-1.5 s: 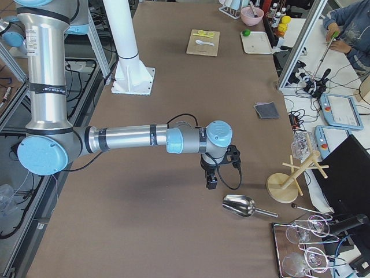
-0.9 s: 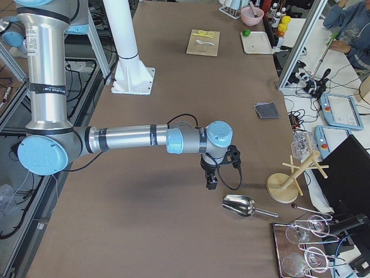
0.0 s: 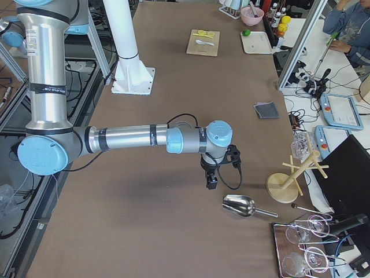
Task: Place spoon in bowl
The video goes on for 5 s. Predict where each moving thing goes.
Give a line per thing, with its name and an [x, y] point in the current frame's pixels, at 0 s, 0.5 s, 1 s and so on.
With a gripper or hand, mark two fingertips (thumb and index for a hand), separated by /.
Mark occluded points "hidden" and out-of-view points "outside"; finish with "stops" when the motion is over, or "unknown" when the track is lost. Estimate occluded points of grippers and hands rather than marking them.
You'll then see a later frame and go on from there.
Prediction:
light green bowl: hidden hidden hidden hidden hidden [216, 137] [216, 132] [216, 124] [216, 117] [211, 100] [206, 88]
left gripper: [212, 189]/[209, 186] [216, 188]/[214, 185] [221, 186]/[219, 183] [223, 180]/[221, 178] [220, 166]/[218, 163] [218, 156]/[216, 152] [217, 147]/[216, 143] [216, 137]/[215, 134] [216, 127]/[215, 124] [210, 109]/[209, 107] [203, 96]/[202, 94]
right gripper: outside outside outside outside [211, 19]/[211, 17] [211, 22]/[211, 20] [210, 26]/[210, 24] [209, 30]/[209, 28] [207, 33]/[207, 31] [206, 39]/[206, 37] [207, 43]/[207, 41]
hand on the left: [348, 1]/[352, 0] [350, 1]/[354, 0] [352, 1]/[357, 0] [354, 1]/[359, 0] [356, 1]/[361, 0] [357, 1]/[361, 0] stops
hand on the right: [334, 41]/[328, 46] [335, 46]/[330, 50] [337, 51]/[332, 54] [338, 55]/[333, 58] [337, 55]/[332, 59] stops

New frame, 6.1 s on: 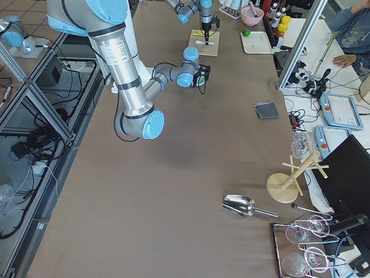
white spoon: [205, 43] [206, 44] [202, 52] hidden hidden hidden hidden hidden [196, 74] stops
left gripper: [193, 87]/[192, 85] [188, 85]/[187, 82] [187, 84]/[186, 81] [192, 90]/[191, 87] [197, 97]/[196, 94] [202, 104]/[202, 101] [207, 132]/[206, 129] [211, 164]/[210, 160] [215, 191]/[213, 187] [214, 198]/[212, 193] [213, 202]/[211, 198]
right gripper: [207, 45]/[207, 43] [209, 46]/[209, 44] [205, 54]/[205, 52] [205, 51]/[205, 49] [206, 46]/[206, 44] [207, 42]/[207, 40] outside outside outside outside outside
hand on the left: [366, 5]/[369, 1] [364, 5]/[368, 1] [347, 35]/[346, 38] [343, 41]/[340, 46] [341, 41]/[338, 47] [339, 42]/[336, 47] [339, 42]/[335, 47] [339, 42]/[335, 47] [339, 42]/[335, 47] [339, 42]/[335, 47] [341, 39]/[338, 44]

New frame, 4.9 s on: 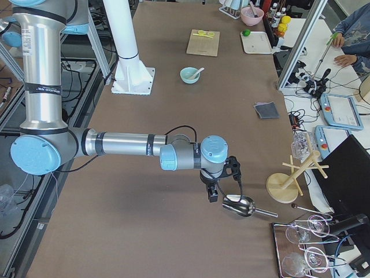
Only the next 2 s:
hand on the left: [339, 42]/[335, 47] [348, 32]/[346, 34] [357, 21]/[358, 21] [366, 12]/[369, 9] [364, 16]/[369, 15]

